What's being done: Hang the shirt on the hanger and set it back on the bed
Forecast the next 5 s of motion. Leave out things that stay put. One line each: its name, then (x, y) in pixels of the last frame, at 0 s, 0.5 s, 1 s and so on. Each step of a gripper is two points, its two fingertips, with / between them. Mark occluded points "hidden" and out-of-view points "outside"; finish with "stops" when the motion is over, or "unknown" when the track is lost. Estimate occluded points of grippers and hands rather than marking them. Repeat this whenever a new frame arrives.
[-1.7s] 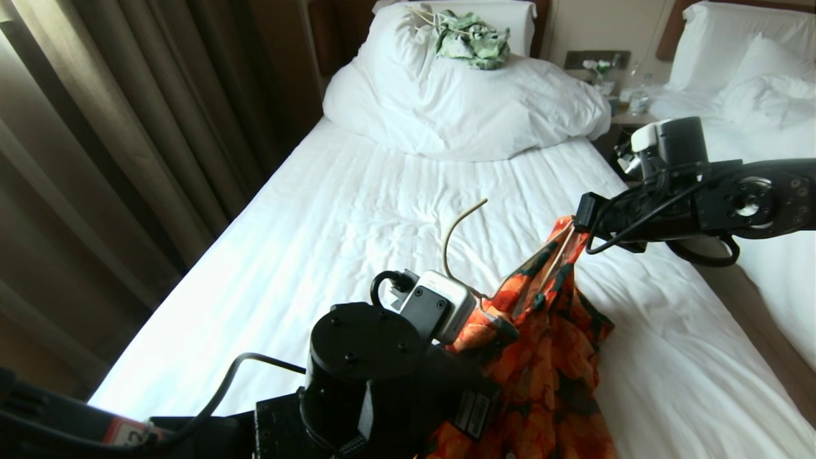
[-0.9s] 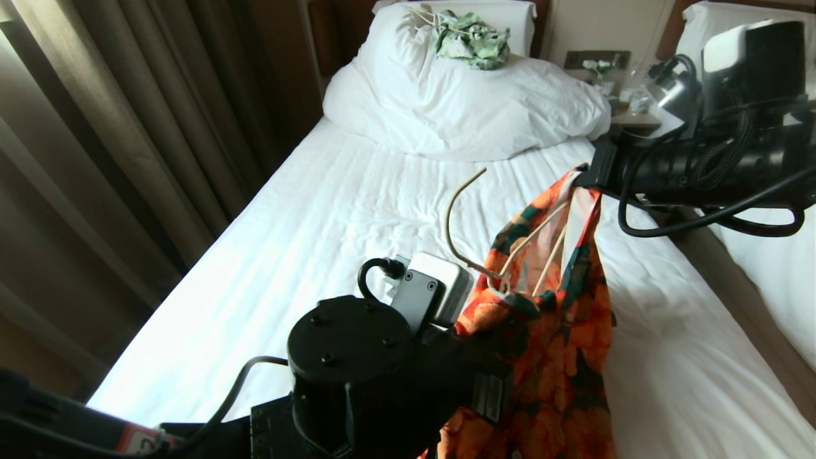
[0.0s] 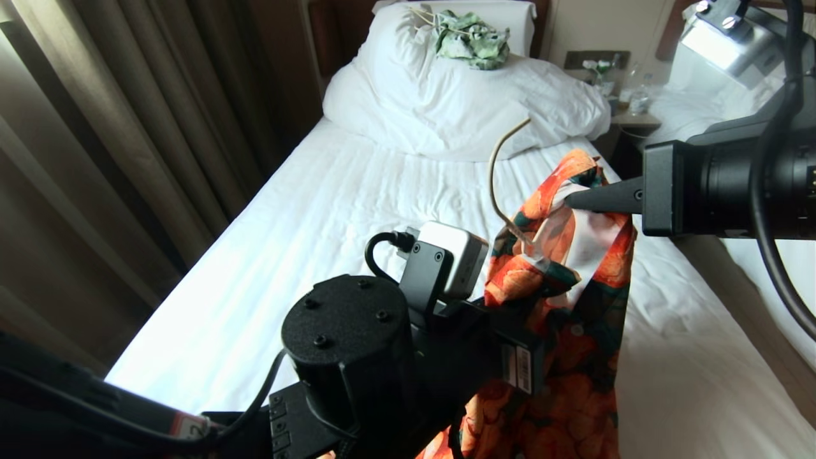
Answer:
orange floral shirt: (542, 331) (548, 337) (546, 328) (543, 327) (553, 329) (560, 329) (569, 326) (573, 328) (576, 333) (569, 334) (563, 336)
cream wire hanger: (530, 240) (550, 197) (543, 178) (539, 178) (562, 188) (584, 194) (594, 200) (597, 205) (603, 212) (611, 212) (620, 212)
robot's left gripper: (531, 287)/(537, 289) (551, 229)/(558, 230) (546, 213)/(553, 214) (534, 209)/(541, 210) (560, 225)/(567, 226) (581, 232)/(589, 233) (593, 240)/(601, 242) (594, 238)/(603, 240) (592, 251)/(601, 254) (579, 240)/(587, 242) (556, 232)/(587, 242)
robot's right gripper: (560, 203)/(561, 203) (598, 231)/(599, 231) (604, 234)/(627, 227) (655, 243)/(705, 226) (762, 97)/(764, 97) (688, 152)/(716, 134) (640, 200)/(688, 143) (551, 184)/(615, 123) (510, 179)/(533, 159) (518, 173)/(523, 168) (525, 167)/(530, 163)

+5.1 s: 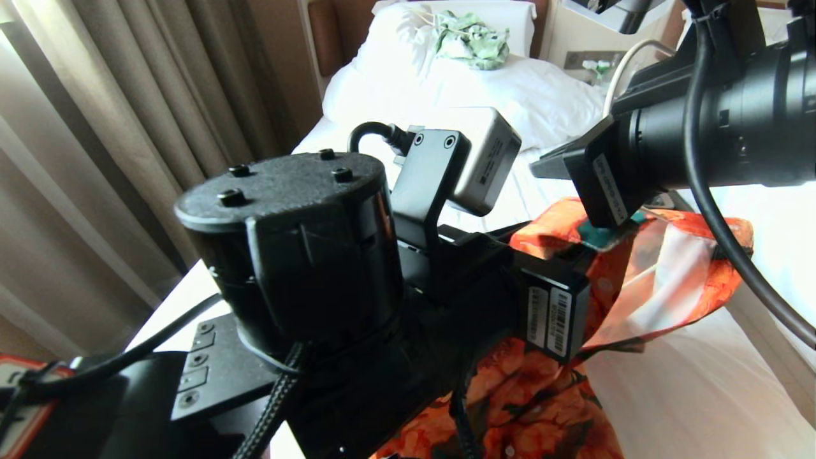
orange floral shirt: (561, 337) (557, 333) (571, 329) (575, 327) (589, 296) (582, 281) (580, 253) (577, 249) (575, 251) (566, 245) (562, 254)
cream wire hanger: (622, 212) (636, 203) (657, 194) (670, 182) (699, 134) (699, 102) (703, 79) (700, 83) (694, 83) (670, 77) (649, 107)
robot's left gripper: (541, 229)/(594, 245) (479, 244)/(567, 280) (429, 230)/(519, 265) (362, 223)/(363, 223) (300, 212)/(301, 213) (288, 215)/(289, 216) (278, 215)/(280, 215) (279, 219)/(280, 220) (292, 222)/(293, 222) (363, 228)/(364, 228) (443, 256)/(487, 272)
robot's right gripper: (525, 167)/(530, 163) (547, 150)/(552, 147) (587, 131)/(592, 128) (616, 112)/(622, 109) (663, 50)/(670, 48) (677, 1)/outside outside outside outside outside (634, 20)/(640, 18)

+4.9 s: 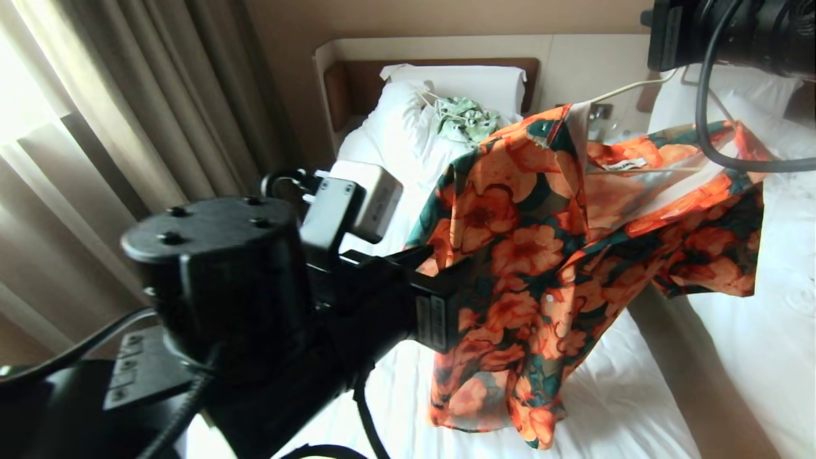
orange floral shirt: (561, 255) (571, 250) (577, 246) (579, 245) (576, 244) (578, 244) (580, 244) (584, 240) (589, 236) stops
cream wire hanger: (648, 108) (655, 99) (665, 88) (671, 85) (669, 85) (669, 85) (669, 85) (672, 80) (675, 74) (678, 69) (676, 77)
robot's left gripper: (434, 251)/(472, 264) (460, 264)/(525, 286) (432, 253)/(498, 273) (408, 251)/(479, 269) (414, 248)/(479, 265) (446, 258)/(454, 260) (462, 269)/(463, 270) (493, 312)/(494, 312) (497, 315)/(498, 316) (497, 315)/(498, 316) (459, 312)/(460, 313)
robot's right gripper: (635, 19)/(642, 17) (640, 7)/(646, 6) outside outside outside outside outside outside outside outside outside

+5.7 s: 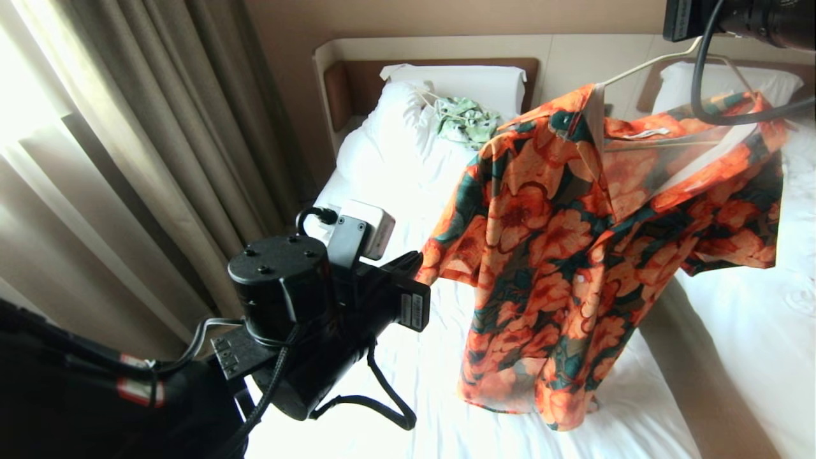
orange floral shirt: (594, 238) (594, 238) (592, 239) (594, 239) (594, 239) (596, 240) (599, 242) (599, 240) (604, 229) (611, 192) (598, 163)
cream wire hanger: (673, 87) (673, 87) (671, 89) (674, 87) (675, 87) (675, 89) (676, 87) (676, 87) (677, 74) (681, 31) (666, 14)
robot's left gripper: (419, 258)/(420, 259) (415, 243)/(423, 245) (410, 240)/(456, 258) (422, 233)/(479, 255) (443, 244)/(453, 248) (440, 249)/(441, 249) (425, 262)/(426, 262) (418, 246)/(424, 248) (370, 234)/(413, 246) (283, 278)/(292, 279) (214, 298)/(215, 298)

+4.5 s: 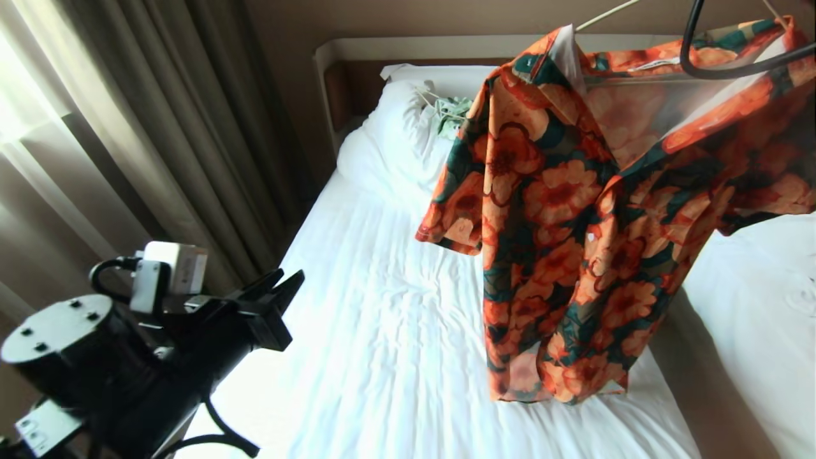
orange floral shirt: (612, 194) (597, 165) (606, 147) (619, 163) (622, 164) (617, 155) (618, 181) (598, 224) (546, 229) (533, 240) (520, 250)
cream wire hanger: (682, 32) (665, 15) (689, 8) (704, 3) (707, 3) (704, 3) (701, 19) (670, 48) (589, 92) (566, 105) (544, 119)
robot's left gripper: (285, 274)/(302, 276) (216, 296)/(217, 296) (196, 303)/(197, 303) (186, 302)/(187, 302) (179, 296)/(180, 297) (173, 294)/(174, 294) (165, 252)/(166, 252) (239, 213)/(241, 213) (395, 199)/(396, 199) (452, 217)/(457, 217) (430, 198)/(475, 197)
robot's right gripper: outside outside outside outside outside outside outside outside outside (547, 46)/(553, 45) (531, 53)/(536, 53)

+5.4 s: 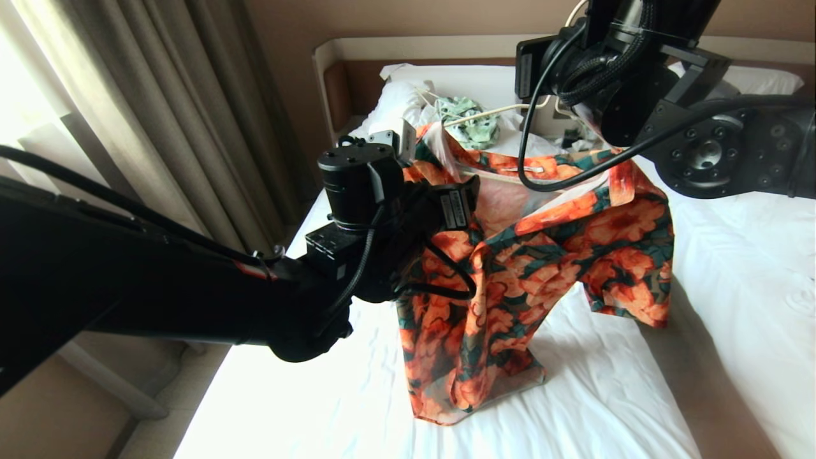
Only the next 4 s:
cream wire hanger: (525, 130) (525, 127) (526, 125) (527, 127) (528, 130) (529, 131) (535, 125) (541, 118) (542, 124)
robot's left gripper: (422, 186)/(479, 182) (423, 173)/(472, 169) (441, 167)/(443, 167) (391, 143)/(392, 143) (368, 147)/(369, 147) (396, 166)/(431, 162) (405, 165)/(462, 160) (399, 163)/(460, 153) (396, 153)/(457, 140)
robot's right gripper: (526, 45)/(532, 44) (525, 43)/(530, 42) (527, 36)/(532, 36) (531, 38)/(537, 37) (530, 42)/(536, 41) (528, 45)/(533, 44) (533, 38)/(538, 38) (540, 29)/(546, 28) (540, 36)/(546, 36)

